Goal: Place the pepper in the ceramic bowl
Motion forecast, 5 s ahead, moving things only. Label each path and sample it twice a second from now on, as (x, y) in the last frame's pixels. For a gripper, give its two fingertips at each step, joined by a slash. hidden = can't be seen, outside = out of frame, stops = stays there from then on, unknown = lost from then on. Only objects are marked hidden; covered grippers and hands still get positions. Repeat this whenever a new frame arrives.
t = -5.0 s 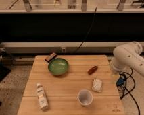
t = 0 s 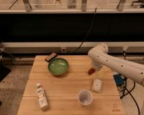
dark red pepper: (93, 70) (93, 71) (93, 72) (94, 72) (94, 73) (95, 73) (95, 74) (95, 75) (96, 75) (96, 76) (97, 77)
robot's right gripper: (100, 78)/(91, 66) (97, 76)/(89, 66) (94, 73)/(88, 66) (97, 76)/(89, 65) (96, 76)/(88, 65) (97, 77)/(89, 67) (99, 79)/(90, 68) (99, 79)/(91, 69) (100, 81)/(91, 71) (100, 81)/(92, 73) (98, 79)/(96, 76)

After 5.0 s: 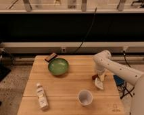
dark red pepper: (97, 77) (94, 76) (91, 75) (88, 74) (85, 73) (83, 71) (80, 70) (77, 69) (74, 68) (72, 67) (69, 66)
robot's right gripper: (98, 79)/(96, 76) (97, 77)/(96, 77) (96, 75)/(96, 74) (94, 72)/(94, 71) (91, 70)/(91, 69) (86, 68)/(85, 67) (81, 66)/(81, 66) (77, 65)/(77, 64) (75, 64)/(74, 64) (72, 64)/(72, 64) (71, 64)/(70, 64)

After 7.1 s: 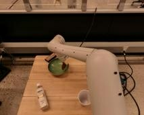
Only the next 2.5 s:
dark red pepper: (64, 66) (62, 67) (59, 68) (58, 68) stops
robot's right gripper: (66, 65)/(64, 63) (63, 65)/(63, 65) (61, 67)/(60, 66) (62, 68)/(56, 64) (64, 68)/(54, 62) (67, 68)/(57, 62)

